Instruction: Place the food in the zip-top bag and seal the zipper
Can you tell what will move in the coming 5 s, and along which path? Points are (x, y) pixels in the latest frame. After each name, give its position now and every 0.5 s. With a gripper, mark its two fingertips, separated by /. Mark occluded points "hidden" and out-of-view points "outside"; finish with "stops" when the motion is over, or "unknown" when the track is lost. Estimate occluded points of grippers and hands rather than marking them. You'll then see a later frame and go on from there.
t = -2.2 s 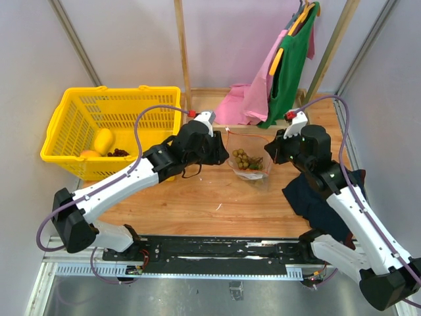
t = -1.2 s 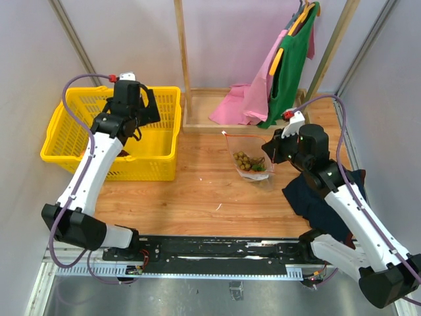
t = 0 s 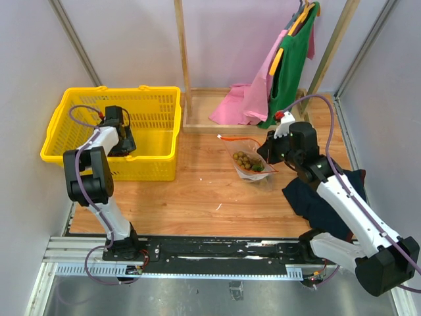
bunch of dark red grapes: (118, 155) (122, 152) (126, 149) (131, 141) (135, 127) (149, 119) (189, 128) (229, 138) (240, 151) (240, 163) (239, 164)
robot's left gripper: (106, 157)/(127, 152) (115, 157)/(123, 154) (120, 148)/(121, 148) (126, 129)/(127, 128) (132, 112)/(133, 111) (146, 91)/(147, 91) (195, 104)/(195, 104) (239, 120)/(240, 120) (249, 136)/(249, 137) (243, 149)/(243, 150) (239, 147)/(240, 148)

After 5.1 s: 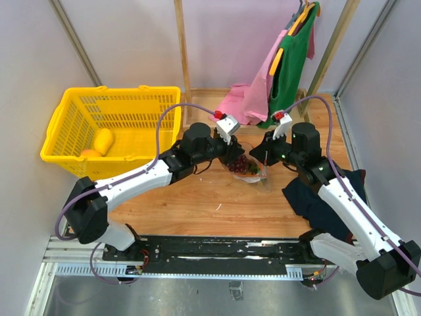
bunch of dark red grapes: (239, 165) (239, 171) (239, 172) stops
orange peach: (91, 157) (91, 157) (91, 157) hidden hidden hidden hidden hidden hidden hidden (122, 119)
robot's left gripper: (241, 147)/(245, 151) (230, 139)/(244, 149) (191, 126)/(215, 132) (141, 125)/(166, 122) (102, 136)/(125, 127) (90, 149)/(111, 141) (81, 158)/(101, 149) (85, 164)/(103, 156) (89, 163)/(107, 155) (97, 145)/(116, 136) (113, 127)/(133, 119)

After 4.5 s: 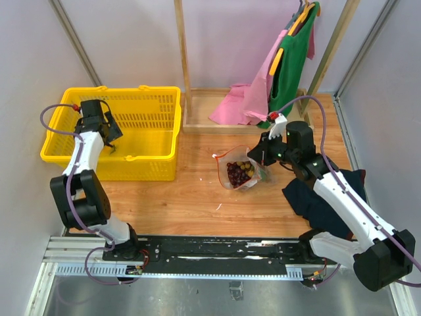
bunch of dark red grapes: (237, 174) (237, 174) (237, 174) (237, 174) (239, 176) (241, 175) hidden hidden hidden hidden (228, 178)
orange peach: hidden (122, 118) (169, 124) (216, 139) (236, 156) (237, 161) (238, 166) stops
robot's left gripper: (97, 146)/(115, 136) (113, 127)/(133, 120) (153, 119)/(172, 119) (211, 137)/(226, 149) (231, 153)/(245, 167) (230, 158)/(246, 170) (230, 157)/(248, 167) (223, 156)/(243, 165) (212, 167)/(227, 169) (219, 174)/(219, 174) (226, 159)/(226, 159)
robot's right gripper: (248, 154)/(249, 154) (248, 154)/(249, 153) (248, 153)/(249, 153) (248, 153)/(249, 153) (249, 153)/(249, 152) (248, 153)/(249, 152) (248, 152)/(248, 152) (248, 152)/(248, 152) (248, 152)/(248, 152) (248, 153)/(249, 152) (259, 150)/(260, 150)

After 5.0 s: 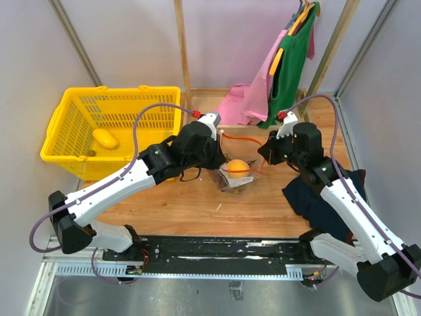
clear zip-top bag with orange zipper: (238, 163) (243, 163) (244, 168) (248, 168) stops
bunch of dark red grapes: (228, 178) (231, 169) (231, 171) (238, 174) stops
orange peach: (237, 169) (244, 167) (245, 171) (248, 175) (249, 177) (249, 179) stops
bunch of yellow-brown longans: (238, 166) (243, 160) (242, 164) (247, 164) (249, 165) (248, 164) stops
robot's left gripper: (225, 159)/(225, 159) (221, 164)/(221, 164) (219, 167)/(219, 167) (214, 165)/(224, 167) (190, 138)/(212, 139) (124, 119)/(150, 114) (104, 136)/(124, 126) (106, 145)/(121, 132) (101, 151)/(114, 138) (102, 147)/(111, 138) (106, 145)/(116, 135)

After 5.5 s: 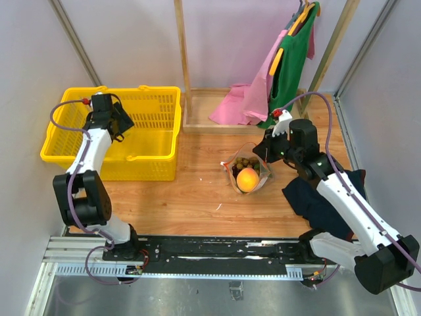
clear zip-top bag with orange zipper: (247, 169) (247, 169) (247, 169) (249, 169) (248, 169) (244, 170) (239, 171) (234, 171) stops
orange peach: (247, 180) (247, 180) (247, 180) (247, 178) (247, 180) (241, 179) (235, 178) (229, 177) stops
yellow mango: hidden (150, 114) (192, 123) (230, 157) (242, 173) hidden hidden hidden (223, 159) stops
bunch of yellow-brown longans: (246, 165) (246, 165) (246, 165) (247, 163) (249, 165) (245, 165) (242, 166) (238, 167) stops
robot's left gripper: (117, 133)/(130, 124) (143, 119)/(158, 116) (185, 129)/(199, 133) (220, 164)/(232, 172) (234, 178)/(247, 184) (224, 173)/(239, 175) (214, 165)/(231, 165) (212, 163)/(235, 162) (203, 165)/(226, 164) (198, 175)/(211, 174) (209, 170)/(209, 170)
robot's right gripper: (254, 149)/(254, 149) (253, 150)/(253, 150) (252, 150)/(253, 150) (252, 147)/(252, 147) (252, 148)/(252, 148) (245, 151)/(246, 151) (234, 158)/(234, 158) (235, 157)/(235, 157) (237, 155)/(238, 155) (239, 155)/(239, 155) (240, 157)/(242, 156)

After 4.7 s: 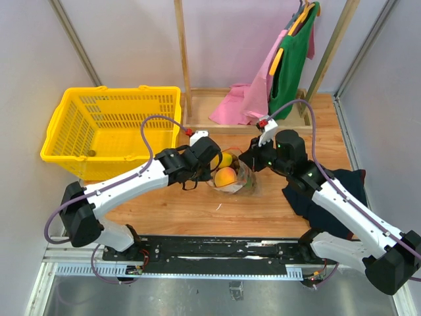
clear zip-top bag with orange zipper: (233, 172) (232, 171) (231, 171) (231, 172) (232, 173) (237, 173) (244, 173) (245, 173) (246, 173) (246, 175) (240, 179)
bunch of dark red grapes: hidden hidden (225, 186) (227, 186) (229, 187) (234, 186) (241, 185) (243, 185) (244, 185) (244, 185) (238, 191)
orange peach: (226, 178) (227, 175) (229, 172) (231, 171) (234, 171) (241, 170) (249, 170) (251, 170) (252, 170) (253, 170) (246, 175)
yellow mango: (222, 161) (222, 159) (221, 158) (220, 160) (219, 162) (223, 165) (230, 167) (232, 168) (233, 167) (233, 169) (225, 173)
robot's left gripper: (206, 174)/(208, 174) (212, 164)/(212, 164) (217, 158)/(217, 158) (218, 158)/(218, 158) (212, 156)/(218, 155) (193, 155)/(211, 157) (200, 155)/(216, 170) (213, 154)/(222, 172) (221, 160)/(224, 167) (219, 164)/(219, 164) (212, 172)/(212, 172)
robot's right gripper: (239, 156)/(240, 156) (240, 158)/(245, 154) (238, 176)/(251, 163) (240, 180)/(249, 170) (250, 172)/(251, 171) (266, 166)/(267, 165) (274, 163)/(275, 162) (276, 164)/(276, 163) (276, 163)/(276, 163) (282, 161)/(282, 160) (275, 166)/(276, 163)

